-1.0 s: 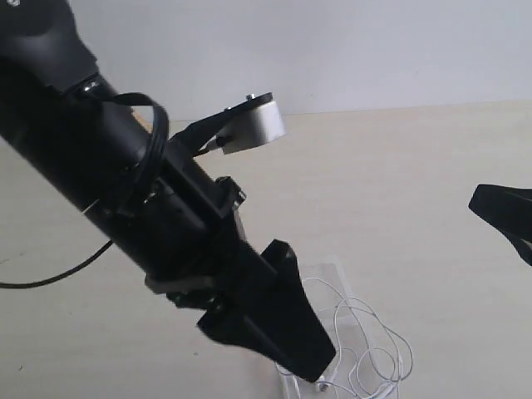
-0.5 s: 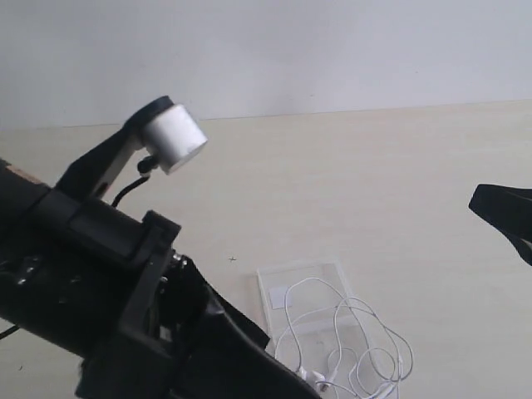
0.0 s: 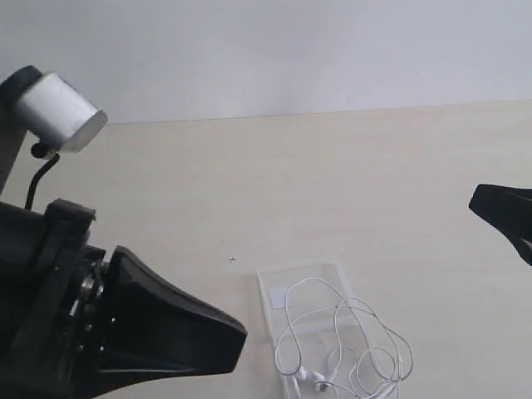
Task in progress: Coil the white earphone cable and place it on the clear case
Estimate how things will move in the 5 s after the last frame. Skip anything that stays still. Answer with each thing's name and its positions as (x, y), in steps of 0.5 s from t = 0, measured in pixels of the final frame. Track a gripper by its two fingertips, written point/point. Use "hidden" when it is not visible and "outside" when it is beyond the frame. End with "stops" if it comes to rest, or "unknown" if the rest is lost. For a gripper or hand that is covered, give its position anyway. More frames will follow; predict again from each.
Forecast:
robot's left gripper: (239, 345)/(240, 347) (175, 366)/(175, 367) outside outside outside outside outside stops
robot's right gripper: (472, 197)/(472, 197) (472, 197)/(472, 197) (472, 197)/(472, 197) (472, 197)/(472, 197) (472, 197)/(472, 197) (472, 197)/(472, 197) (472, 197)/(472, 197) (472, 197)/(472, 197) outside outside outside

